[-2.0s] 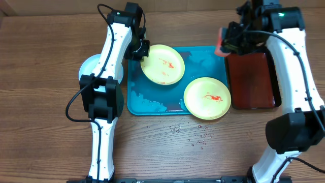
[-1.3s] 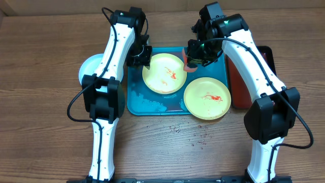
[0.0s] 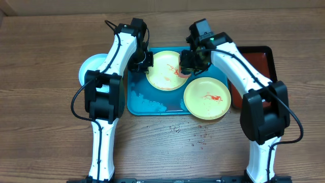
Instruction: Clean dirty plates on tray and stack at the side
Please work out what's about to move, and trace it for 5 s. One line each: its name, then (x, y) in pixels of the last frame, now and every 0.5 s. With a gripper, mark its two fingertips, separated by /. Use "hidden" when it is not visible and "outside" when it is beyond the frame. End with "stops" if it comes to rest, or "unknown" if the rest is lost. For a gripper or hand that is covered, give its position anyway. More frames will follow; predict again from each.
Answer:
yellow plate: (167, 71) (168, 76) (169, 81) (169, 81) (168, 78) (167, 76) (166, 76) (165, 76) (165, 77) (162, 76) (160, 76)
yellow plate: (207, 99) (208, 102) (208, 105) stops
red sponge: (183, 68) (174, 76) (166, 83) (164, 83) (167, 78) (170, 73) (170, 79) (177, 77) (174, 82) (164, 83) (152, 80)
robot's left gripper: (148, 73)/(148, 73) (149, 75)/(149, 75) (150, 79)/(150, 79) (151, 78)/(151, 78) (147, 76)/(147, 76) (146, 76)/(146, 76) (145, 76)/(145, 76) (145, 76)/(145, 76) (145, 76)/(145, 76) (143, 76)/(143, 76) (141, 75)/(141, 75)
robot's right gripper: (184, 71)/(184, 71) (180, 80)/(180, 80) (163, 84)/(163, 84) (171, 89)/(171, 89) (181, 75)/(182, 75) (171, 74)/(171, 74) (158, 86)/(158, 86) (180, 76)/(180, 76) (176, 84)/(176, 84) (163, 85)/(163, 85) (150, 83)/(150, 83)

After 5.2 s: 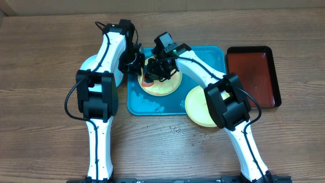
red sponge: (147, 79) (158, 75) (169, 72) (166, 73) (164, 75) (162, 78) (160, 82) (168, 77) (173, 68) (167, 73) (167, 69)
robot's right gripper: (147, 80)/(147, 80) (153, 77)/(153, 77) (172, 77)/(172, 77) (182, 80)/(182, 80) (173, 75)/(173, 75) (160, 82)/(160, 82) (158, 87)/(158, 87) (177, 81)/(177, 81) (179, 68)/(179, 68) (164, 73)/(164, 73) (165, 83)/(165, 83)

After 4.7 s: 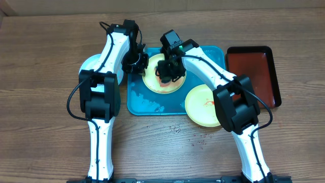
yellow plate: (164, 74) (164, 74) (170, 75) (159, 69) (138, 48) (142, 48) (138, 45) (139, 43) (139, 42) (139, 43) (132, 46)
red sponge: (164, 78) (169, 63) (191, 49) (193, 50) stops
robot's left gripper: (144, 75)/(144, 75) (143, 76)/(147, 76) (151, 75)/(151, 75) (137, 66)/(138, 66) (115, 46)/(115, 46) (122, 43)/(122, 43) (122, 46)/(122, 46) (125, 42)/(125, 42) (126, 39)/(126, 39) (124, 41)/(124, 41) (125, 46)/(125, 46)
robot's right gripper: (164, 80)/(164, 80) (170, 66)/(170, 66) (192, 52)/(192, 52) (194, 53)/(194, 53) stops

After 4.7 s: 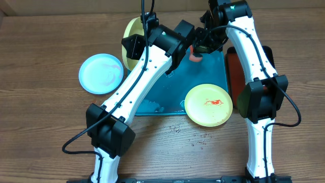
yellow plate: (138, 44) (127, 49) (116, 54) (106, 65) (100, 73) stops
yellow plate: (209, 105) (209, 105) (209, 105) (209, 105) (209, 105) (209, 105) (209, 105) (209, 105) (209, 105) (203, 98) (193, 84)
red sponge: (194, 52) (194, 52) (194, 52) (194, 52) (194, 52) (194, 52) (197, 52) (224, 50) (222, 50) (220, 50) (215, 51)
robot's left gripper: (123, 42)/(123, 42) (122, 52)/(122, 52) (88, 57)/(88, 57) (74, 75)/(74, 75) (80, 89)/(86, 84) (77, 74)/(90, 65) (136, 64)/(150, 61) (169, 76)/(182, 77) (183, 97)/(191, 97) (187, 99)/(187, 99) (170, 77)/(170, 77)
robot's right gripper: (195, 54)/(195, 54) (195, 54)/(195, 54) (195, 55)/(195, 55) (195, 55)/(195, 55) (195, 55)/(195, 55) (195, 55)/(195, 55) (198, 55)/(198, 55) (225, 54)/(225, 54) (223, 54)/(223, 54) (223, 54)/(223, 54) (213, 54)/(213, 54)

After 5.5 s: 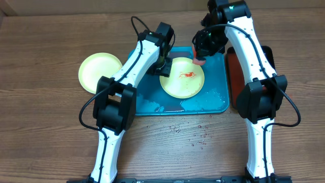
red sponge: (198, 55) (200, 57) (197, 64) (194, 71) (191, 77) (194, 77) (196, 77) (187, 73) (173, 78) (168, 82) (168, 82)
robot's left gripper: (154, 73)/(166, 75) (157, 79)/(165, 77) (162, 78)/(163, 78) (162, 80)/(162, 80) (161, 81)/(161, 81) stops
robot's right gripper: (199, 58)/(199, 58) (200, 60)/(200, 60) (199, 61)/(199, 61) (194, 77)/(194, 77) (192, 80)/(192, 80) (170, 91)/(170, 91) (195, 86)/(195, 86) (190, 73)/(190, 73) (165, 83)/(165, 83) (189, 85)/(189, 85) (191, 73)/(191, 73)

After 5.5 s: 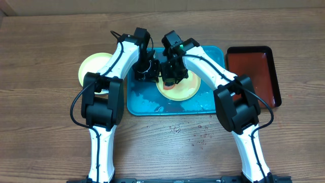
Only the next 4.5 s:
yellow plate: (178, 80) (179, 79) (179, 77) (179, 80) (179, 79) (179, 77) (183, 78) (181, 75) (168, 63) (156, 51)
red sponge: (169, 81) (180, 87) (188, 72) (169, 84) (189, 74) (190, 63) (212, 48) (231, 39) (233, 40) (235, 40)
robot's left gripper: (158, 81)/(158, 81) (158, 81)/(158, 81) (158, 82)/(159, 82) (158, 82)/(158, 82) (158, 82)/(159, 82) (155, 81)/(163, 80) (165, 78)/(166, 78) (158, 74)/(158, 74) (137, 41)/(137, 41) (142, 47)/(142, 47)
robot's right gripper: (167, 84)/(167, 84) (182, 90)/(182, 90) (188, 74)/(188, 74) (170, 87)/(170, 87) (194, 77)/(194, 78) (188, 68)/(188, 68) (227, 38)/(227, 38) (230, 43)/(230, 43) (232, 44)/(232, 44) (234, 44)/(235, 44)

